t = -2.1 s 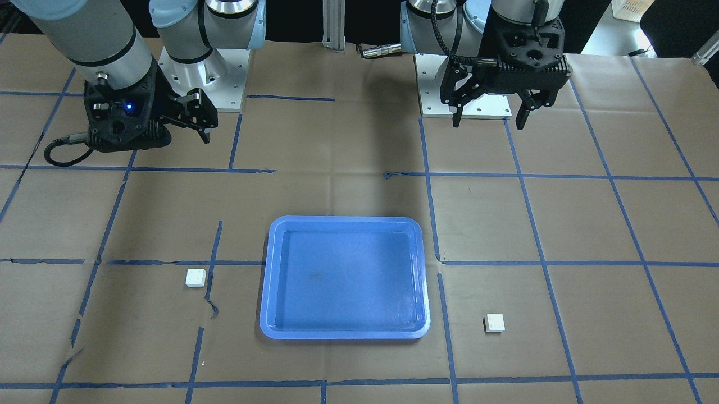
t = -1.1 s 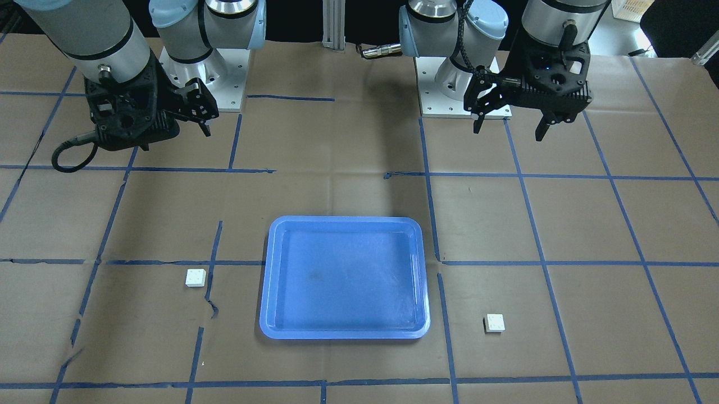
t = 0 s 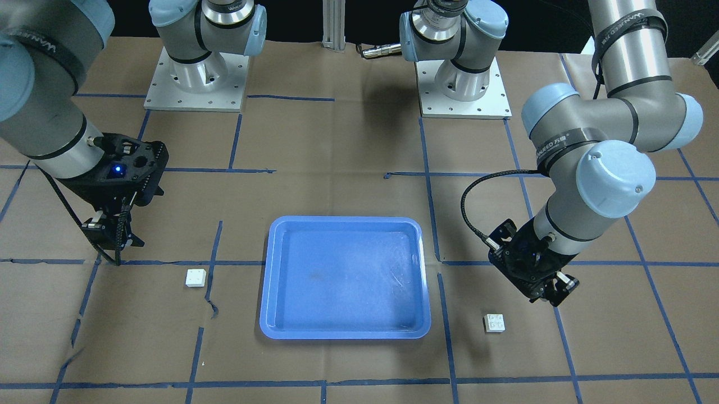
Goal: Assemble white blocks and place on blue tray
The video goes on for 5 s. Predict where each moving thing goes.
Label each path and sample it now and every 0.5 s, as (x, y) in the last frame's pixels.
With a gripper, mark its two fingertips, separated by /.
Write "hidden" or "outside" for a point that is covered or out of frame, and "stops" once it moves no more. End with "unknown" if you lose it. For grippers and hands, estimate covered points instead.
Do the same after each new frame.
small white block: (195, 277) (195, 277) (195, 277) (195, 277) (195, 277) (195, 277) (195, 277) (195, 276) (219, 272) (243, 267) (269, 263)
small white block: (494, 323) (494, 323) (494, 323) (494, 323) (474, 312) (429, 292) (379, 278) (361, 271) stops
robot's left gripper: (530, 297)/(494, 262) (505, 336)/(489, 295) (494, 339)/(485, 299) (493, 336)/(485, 303) (490, 325)/(486, 309) (412, 294)/(410, 279) (364, 281)/(364, 266) (357, 276)/(357, 261) (359, 280)/(359, 253) (382, 266)/(380, 226) (415, 215)/(407, 172)
robot's right gripper: (160, 196)/(140, 242) (164, 233)/(152, 279) (190, 240)/(184, 281) (195, 244)/(189, 283) (188, 250)/(180, 289) (194, 252)/(188, 290) (199, 259)/(195, 289) (200, 268)/(197, 283) (194, 266)/(191, 281) (217, 252)/(214, 268) (273, 256)/(269, 272)

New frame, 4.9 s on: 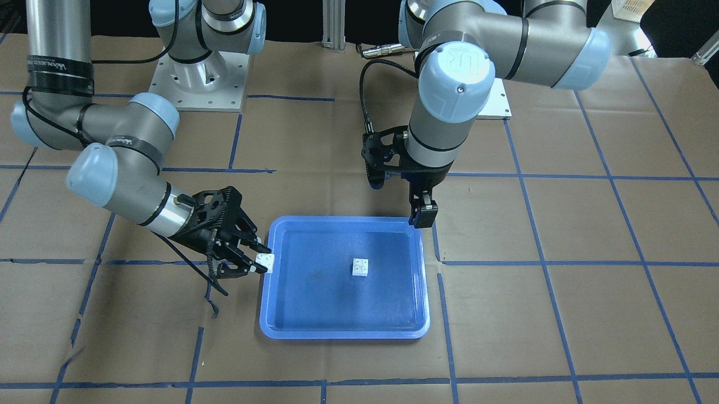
small white block: (265, 263) (295, 266) (324, 270) (340, 270) (344, 268) (346, 267) stops
robot's left gripper: (412, 221)/(405, 179) (430, 176)/(409, 135) (477, 154)/(434, 123) (492, 138)/(439, 123) (504, 133)/(451, 125) (511, 128)/(456, 122) (514, 128)/(459, 122) stops
robot's right gripper: (267, 255)/(263, 270) (312, 264)/(309, 279) (340, 266)/(338, 280) (343, 265)/(341, 280) (345, 264)/(343, 278) (350, 260)/(348, 274) stops

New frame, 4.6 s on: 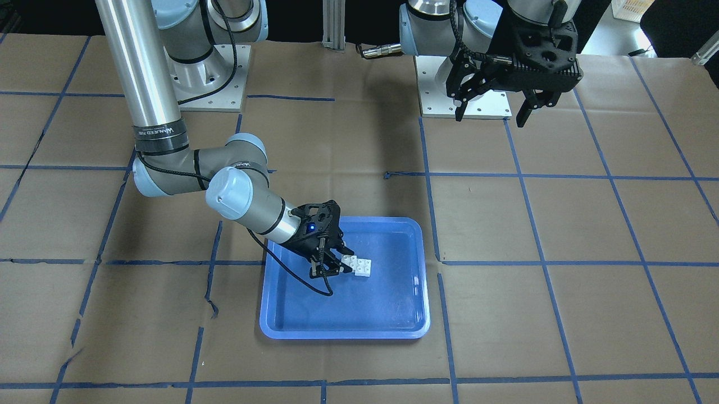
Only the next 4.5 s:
robot's left gripper: (515, 125)/(460, 119) (516, 125)/(460, 119) (516, 124)/(461, 118) (514, 124)/(458, 118) (514, 125)/(458, 119) (513, 120)/(457, 113) (514, 118)/(458, 112) (514, 118)/(459, 112) (514, 122)/(459, 116) (508, 144)/(455, 137)
robot's right gripper: (352, 256)/(350, 270) (352, 257)/(351, 271) (352, 257)/(351, 271) (353, 254)/(350, 274) (352, 248)/(346, 281) (338, 239)/(324, 279) (286, 223)/(256, 259) (233, 188)/(187, 211) (208, 154)/(153, 160) (194, 132)/(137, 132)

